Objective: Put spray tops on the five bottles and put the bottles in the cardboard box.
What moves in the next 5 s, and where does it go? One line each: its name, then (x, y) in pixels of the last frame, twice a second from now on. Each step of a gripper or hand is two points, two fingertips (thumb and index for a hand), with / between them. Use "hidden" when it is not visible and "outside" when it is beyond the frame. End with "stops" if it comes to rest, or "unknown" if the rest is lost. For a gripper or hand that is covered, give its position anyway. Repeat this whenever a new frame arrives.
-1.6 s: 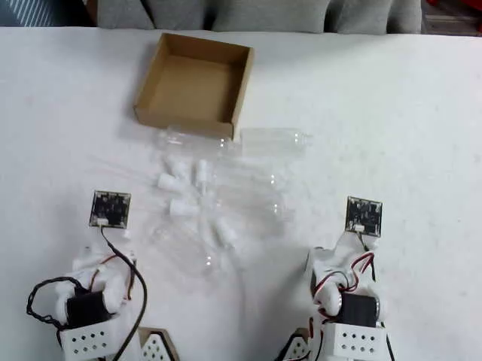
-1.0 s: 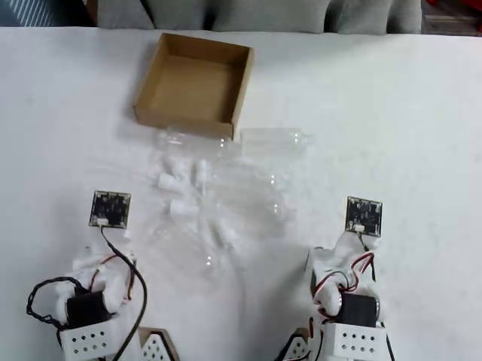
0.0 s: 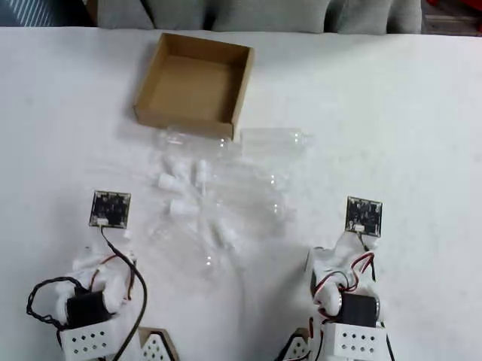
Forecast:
clear plastic bottle: (186, 250) (186, 250) (186, 250) (186, 250) (186, 250) (186, 250) (186, 250) (186, 250) (186, 250) (185, 249) (170, 241)
white spray top: (227, 240) (227, 240) (227, 240) (227, 240) (227, 240) (227, 240) (227, 240) (227, 240) (227, 240) (226, 239) (217, 226)
left gripper: (114, 254)/(123, 255) (114, 253)/(122, 254) (114, 252)/(122, 253) (108, 240)/(117, 240) (101, 214)/(112, 214) (126, 231)/(138, 243) (149, 237)/(159, 259) (169, 236)/(175, 268) (187, 236)/(189, 277) (190, 236)/(192, 279) (173, 225)/(188, 263)
right gripper: (318, 250)/(326, 252) (318, 250)/(326, 252) (318, 250)/(326, 252) (320, 242)/(328, 243) (328, 230)/(336, 232) stops

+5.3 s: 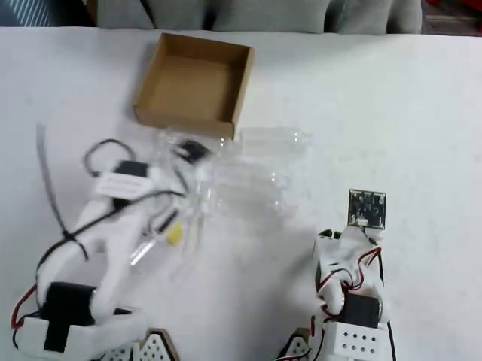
clear plastic bottle: (151, 231) (123, 221) (124, 220) (125, 223) (126, 226) (120, 227) (126, 197) (129, 165) (99, 172) (75, 178) (73, 184)
left gripper: (149, 213)/(176, 241) (107, 202)/(147, 202) (106, 202)/(159, 203) (107, 204)/(159, 205) (107, 207)/(160, 206) (105, 206)/(142, 209) (108, 175)/(146, 175) (103, 147)/(141, 142) (72, 162)/(106, 152) (46, 169)/(74, 152) (47, 175)/(74, 153)
right gripper: (328, 230)/(336, 232) (328, 230)/(336, 232) (328, 230)/(336, 232) (328, 230)/(336, 232) (328, 230)/(336, 232) (328, 230)/(336, 232) (328, 229)/(336, 231) (328, 229)/(337, 230) (333, 223)/(340, 223) (280, 213)/(287, 209) (205, 207)/(216, 194)

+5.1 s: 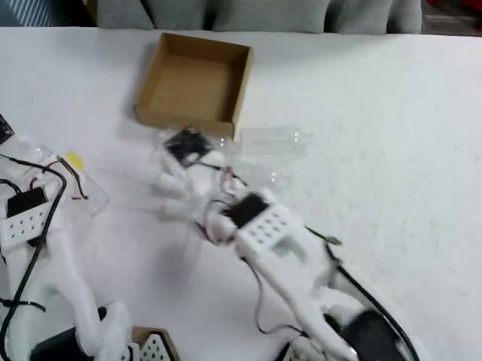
white spray top: (174, 208) (174, 208) (174, 208) (222, 216) (342, 233) (399, 259) (413, 275) (406, 275) (406, 275) (409, 271) (409, 267)
right gripper: (190, 206)/(201, 191) (183, 222)/(190, 201) (182, 220)/(185, 201) (226, 225)/(230, 209) (341, 242)/(351, 227) (398, 268)/(408, 253) (411, 284)/(421, 269) (406, 284)/(415, 269) (408, 284)/(415, 267) (414, 281)/(416, 259) (414, 277)/(416, 256)

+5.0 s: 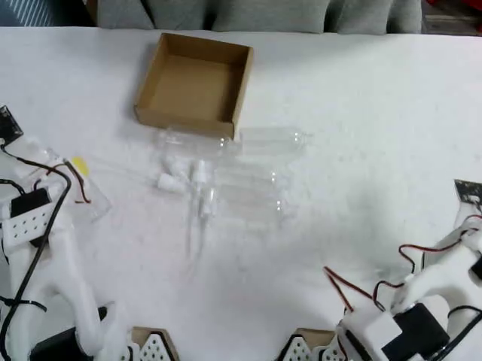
clear plastic bottle: (78, 188) (78, 188) (78, 188) (78, 188) (80, 188) (81, 188) (81, 188) (86, 188) (87, 188) (93, 187) (143, 169)
white spray top: (409, 267) (401, 260) (376, 229) (374, 229) (368, 231) (366, 231) (366, 231) (365, 230) (365, 229) (364, 229) (400, 176)
left gripper: (53, 178)/(81, 158) (53, 178)/(81, 158) (53, 178)/(82, 158) (54, 178)/(83, 158) (56, 177)/(85, 158) (56, 176)/(86, 158) (57, 176)/(87, 158) (61, 175)/(92, 159) (63, 175)/(94, 159) (68, 173)/(101, 159) (124, 151)/(166, 148)
right gripper: (414, 277)/(416, 256) (407, 267)/(402, 248) (387, 232)/(380, 213) (388, 229)/(380, 216) (378, 233)/(364, 219) (376, 234)/(358, 223) (376, 234)/(355, 223) (375, 234)/(356, 227) (375, 232)/(353, 221) (375, 229)/(358, 222) (394, 175)/(403, 175)

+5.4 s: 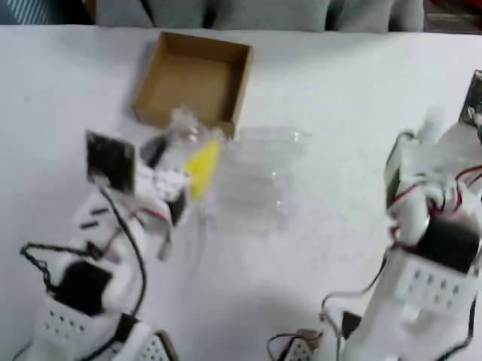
clear plastic bottle: (183, 154) (202, 189) (207, 207) stops
white spray top: (428, 134) (403, 83) (275, 89) (236, 111) (233, 119) (225, 132) (226, 148) (226, 165) (226, 178) stops
left gripper: (169, 134)/(218, 139) (197, 162)/(238, 183) (204, 183)/(240, 202) (206, 186)/(241, 208) (205, 187)/(240, 210) (206, 187)/(240, 211) (205, 187)/(240, 210) (205, 187)/(240, 209) (205, 186)/(240, 208) stops
right gripper: (409, 131)/(439, 138) (379, 67)/(421, 78) (252, 81)/(293, 79) (216, 108)/(252, 101) (214, 117)/(247, 108) (209, 132)/(238, 123) (212, 146)/(253, 130) (215, 159)/(268, 137) (228, 167)/(281, 143) (270, 153)/(282, 149) (261, 154)/(269, 151)

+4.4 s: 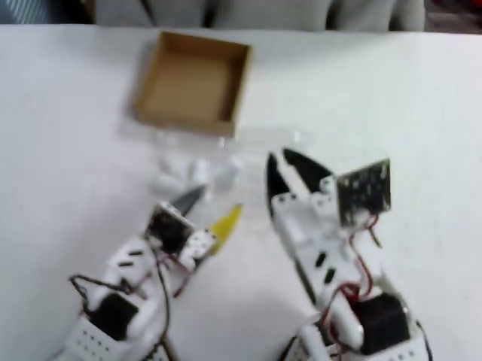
clear plastic bottle: (207, 210) (207, 210) (207, 210) (207, 210) (197, 195) (178, 157) (172, 92) (176, 48) (178, 48) (175, 47) (174, 49)
white spray top: (224, 178) (225, 175) (219, 174) (219, 172) (205, 159) (174, 121) (163, 50) (169, 10) (171, 12) (168, 10) (166, 12)
left gripper: (206, 185)/(241, 205) (206, 185)/(242, 204) (207, 184)/(241, 205) (208, 184)/(241, 205) (193, 170)/(229, 187) (163, 132)/(209, 142) (152, 72)/(197, 75) (159, 33)/(198, 33) (161, 34)/(198, 32) (158, 30)/(194, 26) (157, 32)/(193, 29)
right gripper: (271, 153)/(284, 149) (267, 152)/(274, 150) (240, 160)/(247, 157) (246, 170)/(253, 167) (285, 184)/(291, 183) (316, 197)/(322, 198) (325, 200)/(331, 201) stops
human hand: outside outside outside outside outside outside outside outside (85, 352)/(82, 328) (94, 345)/(89, 320) (95, 347)/(93, 324)

